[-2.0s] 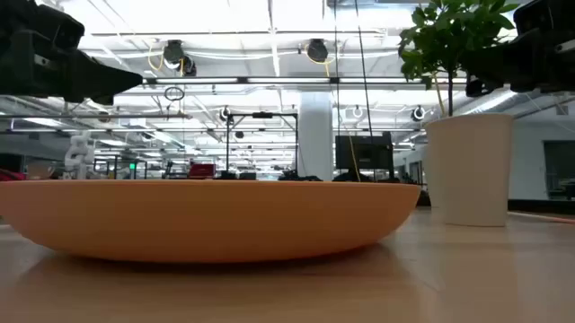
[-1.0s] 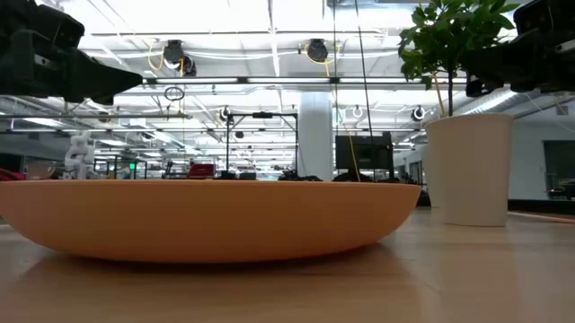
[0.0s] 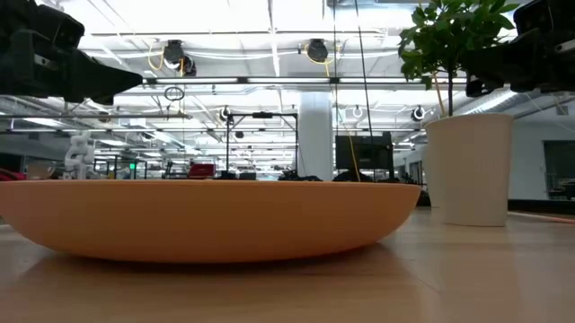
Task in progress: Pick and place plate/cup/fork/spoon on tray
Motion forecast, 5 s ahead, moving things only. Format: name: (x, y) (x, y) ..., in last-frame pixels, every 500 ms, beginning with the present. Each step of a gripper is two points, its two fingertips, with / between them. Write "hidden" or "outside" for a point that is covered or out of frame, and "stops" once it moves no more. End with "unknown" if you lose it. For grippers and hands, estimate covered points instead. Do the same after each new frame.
beige cup: (472, 170) (472, 170) (472, 170) (472, 170) (472, 170) (472, 170) (472, 170) (471, 169) (467, 168) (438, 151) (369, 80)
robot's left gripper: (141, 82)/(139, 82) (140, 82)/(139, 82) (141, 67)/(140, 66) stops
robot's right gripper: (462, 64)/(462, 64) (462, 63)/(462, 63) outside outside outside (509, 38)/(508, 39) (512, 77)/(489, 87) (505, 110)/(481, 115) (494, 130)/(492, 131) (457, 115)/(457, 116) (377, 37)/(376, 37)

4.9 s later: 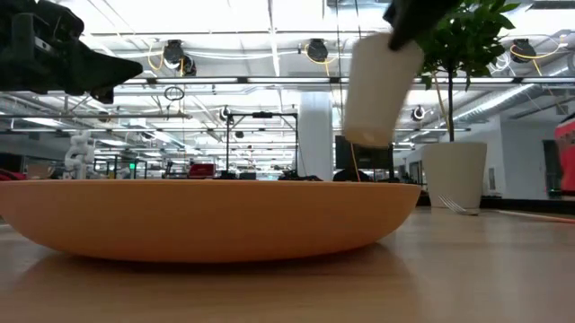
beige cup: (380, 90) (324, 39) (284, 73) (277, 116) (274, 154) (279, 172) (283, 174) (283, 176) stops
robot's left gripper: (141, 69)/(140, 68) (141, 69)/(140, 68) (141, 69)/(140, 68) (141, 74)/(140, 73) (142, 56)/(141, 55) (149, 39)/(148, 38) (170, 54)/(170, 54) (173, 54)/(172, 54) (175, 43)/(174, 43) (181, 41)/(181, 40) (217, 16)/(210, 7)
robot's right gripper: (391, 50)/(391, 50) (334, 8)/(334, 8) (288, 48)/(288, 48) (264, 93)/(264, 93) (274, 135)/(274, 135) (278, 158)/(278, 158) (284, 159)/(284, 159) (279, 157)/(280, 156) (271, 144)/(275, 143) (283, 84)/(287, 85) (343, 39)/(342, 47)

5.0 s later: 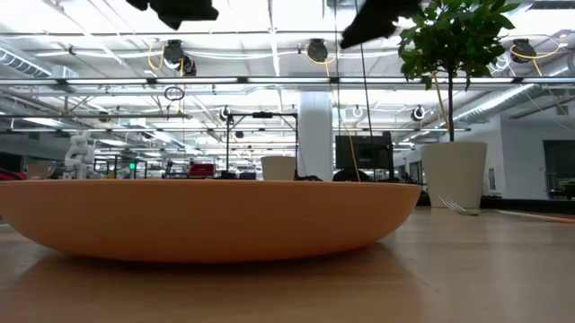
orange plate: (204, 219) (204, 219) (204, 219) (204, 219) (212, 220) (260, 68) (238, 20) (225, 62) (213, 114) (196, 166) (201, 181)
robot's left gripper: (217, 16)/(210, 7) (178, 10)/outside (51, 72)/outside (34, 194)/outside (5, 202)/outside (68, 32)/(65, 32) outside (168, 45)/(167, 45) (176, 106)/(176, 106) (177, 160)/(176, 160) (186, 179)/(186, 179)
robot's right gripper: (343, 39)/(342, 47) (402, 106)/(394, 115) (430, 90)/(416, 103) (427, 89)/(414, 100) (427, 89)/(414, 99) (426, 89)/(413, 99) (425, 89)/(413, 99) (425, 89)/(413, 99) (407, 78)/(402, 90) stops

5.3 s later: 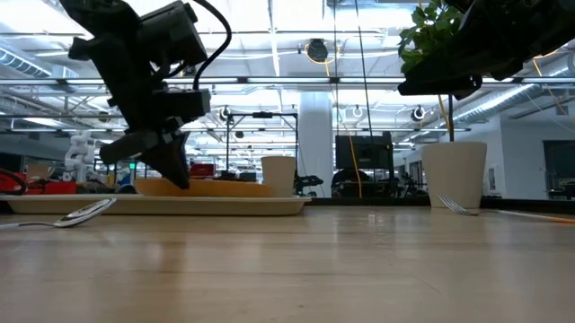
orange plate: (204, 189) (209, 190) (212, 194) stops
fork with orange handle: (509, 213) (509, 213) (509, 213) (509, 213) (509, 213) (509, 213) (509, 213) (509, 213) (509, 213) (508, 213) (482, 191)
robot's left gripper: (189, 185)/(188, 186) (192, 187)/(191, 188) (199, 184)/(197, 187) (200, 184)/(198, 186) (208, 165)/(206, 167) (219, 129)/(217, 130) (220, 123)/(218, 124) (223, 121)/(221, 122) (224, 121)/(222, 121) (226, 119)/(225, 119) (236, 112)/(234, 112)
robot's right gripper: (408, 78)/(402, 90) (408, 78)/(402, 90) (408, 78)/(402, 90) (412, 102)/(409, 109) (450, 153)/(452, 157) (478, 162)/(485, 163) (492, 175)/(502, 175) (478, 190)/(489, 188) (483, 207)/(491, 202) (489, 210)/(493, 207) (468, 196)/(468, 196)

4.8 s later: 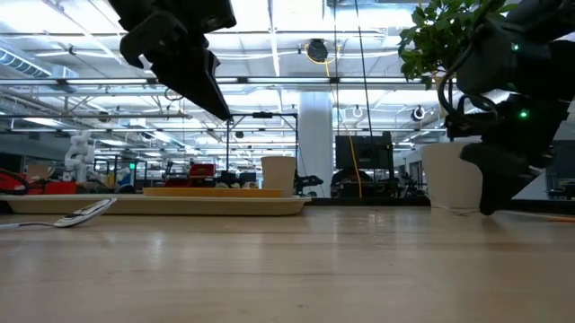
fork with orange handle: (507, 213) (446, 160) (365, 53) (356, 25) (341, 22) (336, 20) (334, 21) (332, 21) (321, 13) (316, 10) (317, 9)
robot's left gripper: (228, 117)/(227, 118) (259, 89)/(258, 88) (284, 54)/(288, 47) (317, 34)/(329, 23) (332, 47)/(347, 35) (336, 53)/(349, 42) (340, 50)/(344, 47) (339, 58)/(340, 58) (320, 37)/(320, 37) stops
robot's right gripper: (484, 207)/(484, 207) (419, 151)/(419, 151) (355, 41)/(355, 41) (348, 4)/(348, 4) (332, 4)/(332, 5) (327, 4)/(327, 5) (326, 3)/(327, 4) (325, 7)/(326, 9) (322, 6)/(323, 17) (317, 22)/(318, 30) (317, 23)/(318, 28)

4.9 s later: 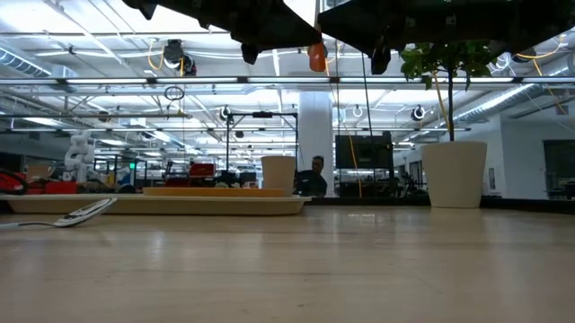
fork with orange handle: (317, 9) (315, 8) (311, 10) (311, 11) (311, 13) (314, 16) (315, 18) stops
robot's left gripper: (318, 40)/(318, 40) (319, 37)/(319, 37) (313, 48)/(316, 40) (288, 22)/(294, 12) (293, 9)/(303, 1) (299, 4)/outside (307, 11)/(318, 4) (312, 9)/(314, 7) (308, 12)/(318, 6) (311, 10)/(315, 8) (312, 10)/(314, 9)
robot's right gripper: (317, 24)/(318, 29) (312, 28)/(312, 29) (310, 32)/(310, 32) (319, 49)/(319, 49) (311, 38)/(311, 38) (319, 44)/(319, 44) (319, 47)/(319, 47) stops

